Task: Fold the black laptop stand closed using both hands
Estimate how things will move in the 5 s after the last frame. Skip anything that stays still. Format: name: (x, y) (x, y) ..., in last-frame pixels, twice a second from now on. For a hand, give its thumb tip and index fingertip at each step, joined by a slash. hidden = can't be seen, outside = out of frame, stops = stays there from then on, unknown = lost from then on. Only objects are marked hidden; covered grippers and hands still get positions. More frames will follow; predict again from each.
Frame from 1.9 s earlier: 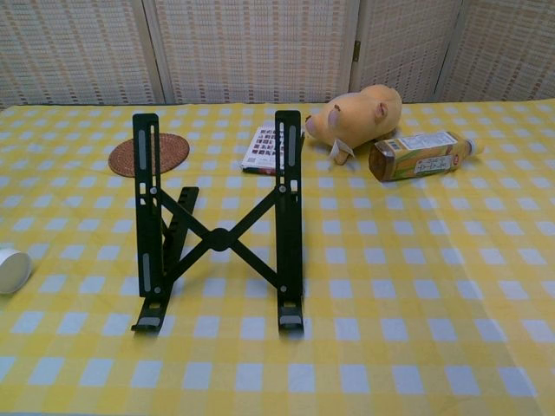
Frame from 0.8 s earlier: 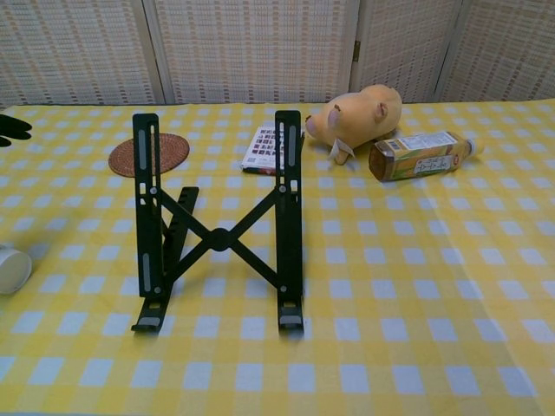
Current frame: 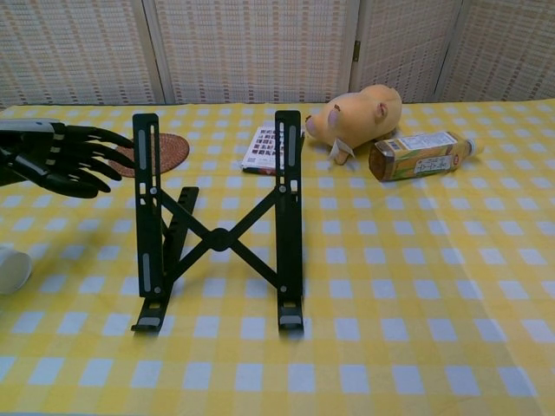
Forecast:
black folding laptop stand: (219, 222) (215, 224) (210, 231) (209, 232) (209, 232) (206, 239) (204, 246) (205, 248) (210, 252) (212, 254) (204, 261)
left robot hand: (98, 192)/(136, 146) (90, 185)/(124, 153) (43, 221)/(87, 183) (20, 242)/(68, 220) (19, 244)/(65, 227) (22, 244)/(67, 226) (24, 244)/(68, 227) (29, 244)/(71, 228) (36, 244)/(75, 228) (40, 242)/(75, 226) (49, 265)/(77, 230)
right robot hand: outside outside (476, 231)/(418, 133) (351, 231)/(299, 140) (291, 231)/(247, 147) (288, 253)/(238, 167) (290, 266)/(244, 187) (295, 263)/(256, 207) (308, 261)/(270, 217) (311, 259)/(273, 212) (323, 227)/(269, 150)

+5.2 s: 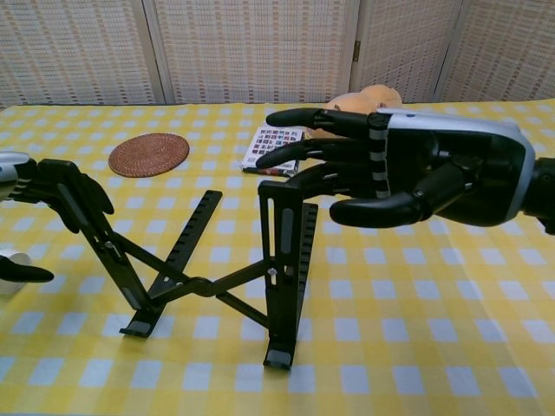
black folding laptop stand: (199, 265) (199, 265) (199, 265) (199, 265) (198, 266) (198, 267) (200, 269) (202, 271) (204, 270) (207, 264) (232, 270)
left robot hand: (54, 276)/(78, 232) (83, 286)/(111, 245) (105, 288)/(128, 254) (115, 287)/(137, 260) (122, 282)/(142, 264) (123, 282)/(143, 267) (124, 286)/(145, 272) (126, 288)/(146, 278) (113, 279)/(156, 245) (64, 248)/(106, 221) (43, 198)/(88, 172)
right robot hand: (330, 211)/(266, 120) (340, 197)/(284, 110) (348, 198)/(296, 115) (354, 200)/(302, 119) (356, 202)/(304, 120) (357, 205)/(304, 123) (358, 212)/(305, 129) (361, 228)/(306, 139) (363, 295)/(301, 192) (279, 272)/(242, 177) (332, 145)/(335, 70)

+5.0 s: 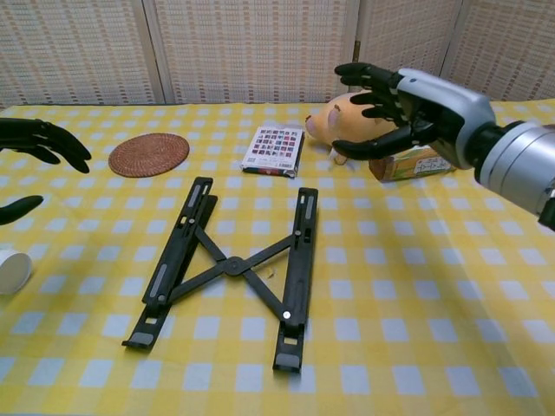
black folding laptop stand: (232, 270) (232, 274) (232, 275) (232, 275) (233, 275) (236, 276) (241, 279) (238, 279) (235, 283) (233, 291) (232, 297)
left robot hand: (43, 198)/(88, 172) (103, 203)/(149, 158) (151, 223)/(200, 160) (165, 235)/(214, 173) (174, 244)/(226, 181) (177, 249)/(228, 187) (181, 252)/(229, 192) (183, 257)/(232, 197) (188, 265)/(235, 204) (191, 273)/(238, 204) (180, 257)/(225, 179)
right robot hand: (332, 145)/(335, 70) (370, 192)/(330, 93) (381, 254)/(324, 148) (368, 277)/(312, 189) (356, 282)/(304, 196) (335, 288)/(287, 206) (317, 293)/(269, 214) (307, 292)/(259, 212) (290, 287)/(247, 204) (277, 284)/(232, 198) (275, 279)/(221, 192)

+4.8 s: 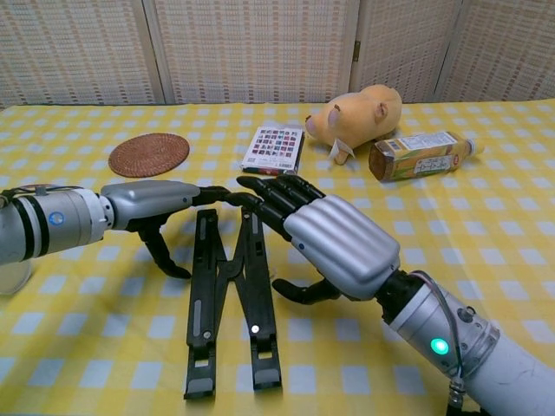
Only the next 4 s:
black folding laptop stand: (232, 297) (232, 297) (232, 297) (232, 297) (225, 297) (228, 290) (229, 284) stops
left robot hand: (192, 276)/(238, 198) (162, 233)/(207, 156) (136, 213)/(179, 134) (124, 209)/(164, 131) (122, 210)/(161, 132) (122, 212)/(161, 135) (120, 201)/(156, 121) (52, 163)/(77, 74) outside
right robot hand: (272, 283)/(225, 198) (280, 281)/(213, 201) (290, 310)/(196, 276) (278, 317)/(185, 297) (266, 323)/(173, 306) (255, 312)/(194, 301) (254, 293)/(172, 258) (360, 198)/(297, 122) outside

